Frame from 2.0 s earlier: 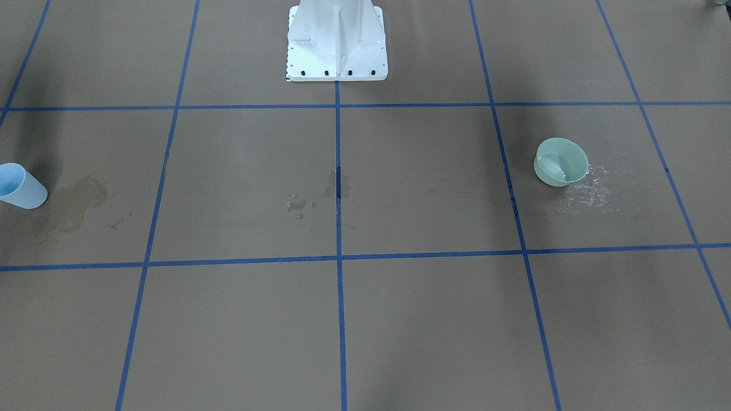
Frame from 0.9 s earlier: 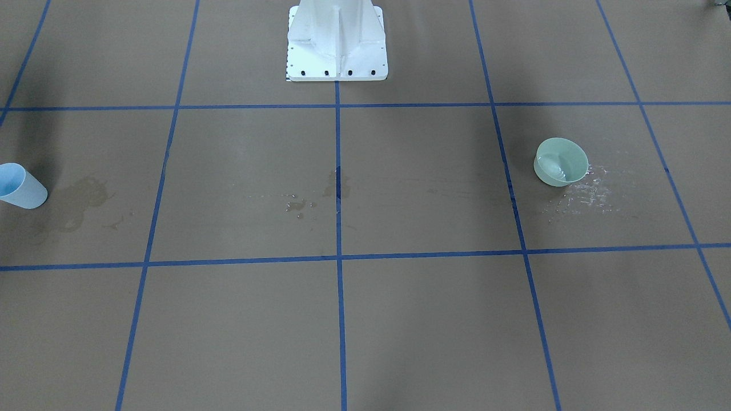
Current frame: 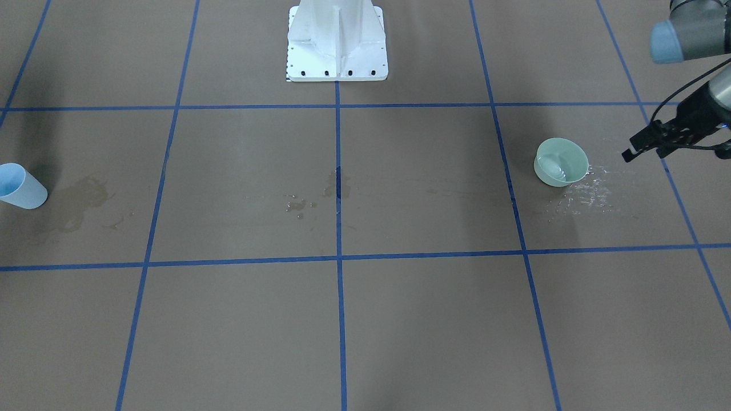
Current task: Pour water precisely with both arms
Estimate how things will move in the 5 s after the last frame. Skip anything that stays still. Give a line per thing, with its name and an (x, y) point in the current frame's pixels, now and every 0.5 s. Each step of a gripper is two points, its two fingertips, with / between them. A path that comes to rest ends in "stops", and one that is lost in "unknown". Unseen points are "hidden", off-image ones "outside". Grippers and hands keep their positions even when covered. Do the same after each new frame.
pale green bowl: (561, 162) (561, 162) (558, 160) (555, 157) (501, 168) (430, 183) (360, 198) (341, 217) (341, 228) stops
robot's left gripper: (658, 157)/(625, 159) (608, 151)/(576, 154) (594, 150)/(563, 153) (574, 156)/(570, 157) (550, 154)/(549, 155) (434, 139)/(433, 139) (374, 180)/(373, 180) (362, 210)/(361, 211) (364, 218)/(362, 219) (378, 218)/(347, 230) (396, 208)/(357, 222)

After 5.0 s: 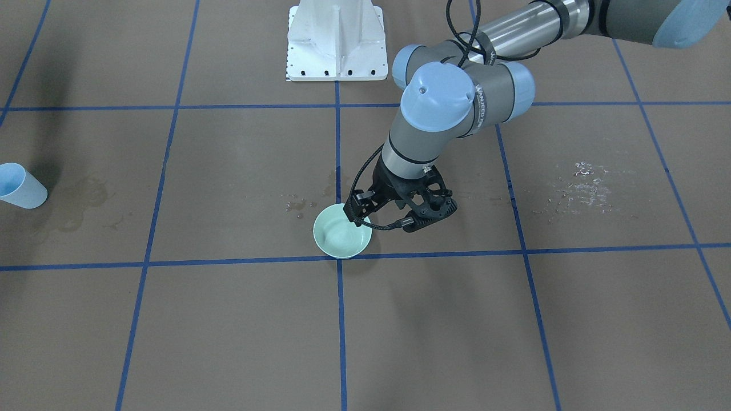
robot's left gripper: (396, 207)/(357, 222) (403, 195)/(363, 210) (406, 194)/(367, 208) (410, 196)/(371, 210) (412, 198)/(373, 213) (415, 199)/(377, 214) stops
robot's right gripper: outside outside (17, 141)/outside (30, 154)/outside (35, 171)/outside (34, 177)/outside (37, 183)/outside (36, 186)/outside (35, 189)/outside stops

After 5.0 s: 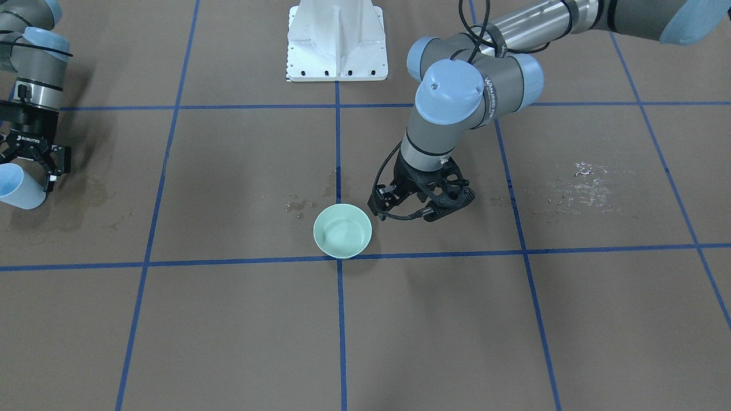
light blue cup: (18, 186) (18, 186) (17, 186) (13, 191) (9, 196) (4, 201) (25, 218) (49, 236) (135, 238) (216, 223) (275, 203)
robot's left gripper: (419, 200)/(382, 216) (419, 200)/(382, 216) (420, 200)/(383, 216) (420, 200)/(383, 216) (420, 200)/(383, 215) (420, 200)/(383, 215) (420, 199)/(382, 214) (441, 194)/(402, 205) (498, 195)/(457, 201) (562, 204)/(518, 206) (604, 207)/(558, 208)
robot's right gripper: (38, 193)/outside (31, 197)/outside (26, 199)/outside (25, 202)/outside (19, 207)/outside (12, 219)/outside outside (55, 255)/(9, 265) (149, 260)/(103, 278) (263, 234)/(224, 255) (318, 210)/(285, 231)

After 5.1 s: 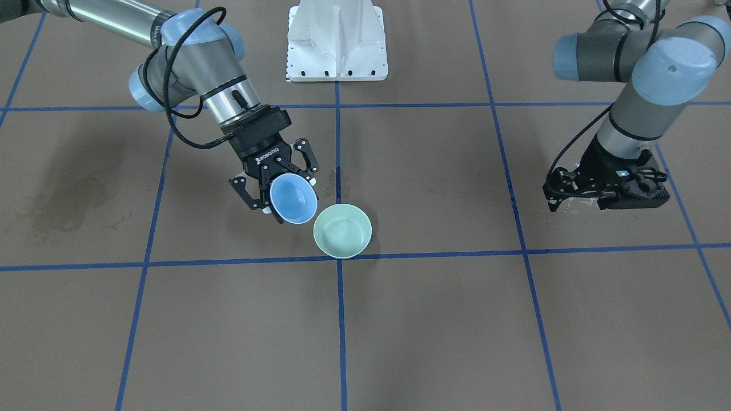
light blue cup: (292, 198) (305, 201) (318, 204) (331, 207) (326, 206) (320, 199) (315, 193) (313, 196) (311, 199) (229, 188) (94, 170)
robot's left gripper: (615, 208)/(568, 208) (630, 207)/(582, 207) stops
robot's right gripper: (328, 207)/(296, 228) (327, 205)/(299, 224) (324, 202)/(298, 222) (335, 208)/(311, 226) (332, 211)/(308, 228) (327, 207)/(304, 224) (321, 200)/(300, 216) (332, 205)/(311, 221) (333, 214)/(306, 228) (281, 198)/(242, 207) (131, 197)/(87, 193)

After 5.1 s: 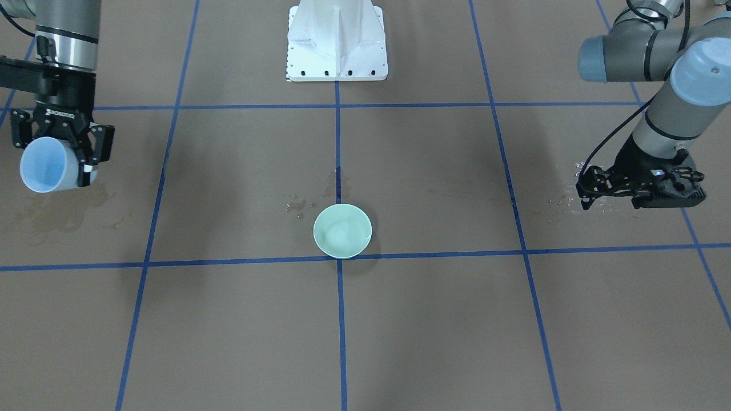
light blue cup: (56, 164) (51, 163) (46, 161) (42, 160) (42, 161) (41, 161) (39, 162) (48, 166) stops
robot's right gripper: (83, 192)/(41, 184) (11, 192)/outside (35, 185)/outside (54, 178)/(19, 174) (54, 179)/(19, 175) (52, 180)/(16, 176) (50, 181)/(12, 176) (55, 178)/(8, 173) (54, 176)/(7, 171) (49, 172)/(2, 168) (46, 162)/outside

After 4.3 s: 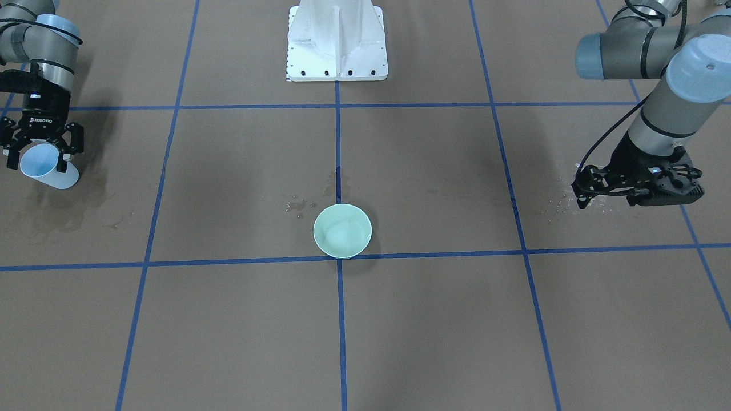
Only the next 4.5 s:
pale green bowl: (343, 231) (343, 231) (343, 231) (343, 231) (343, 231) (343, 231) (343, 231) (343, 231) (354, 232) (386, 232)
robot's left gripper: (628, 204)/(582, 206) (627, 204)/(581, 206) (597, 205)/(552, 207) (530, 200)/(487, 203) (459, 200)/(415, 204) (413, 220)/(373, 222) (389, 220)/(351, 221) (377, 230)/(344, 232) (363, 234)/(359, 234) (384, 238)/(383, 238)
robot's right gripper: (52, 175)/(5, 170) (43, 164)/outside (42, 160)/outside (10, 170)/outside outside outside outside outside outside outside

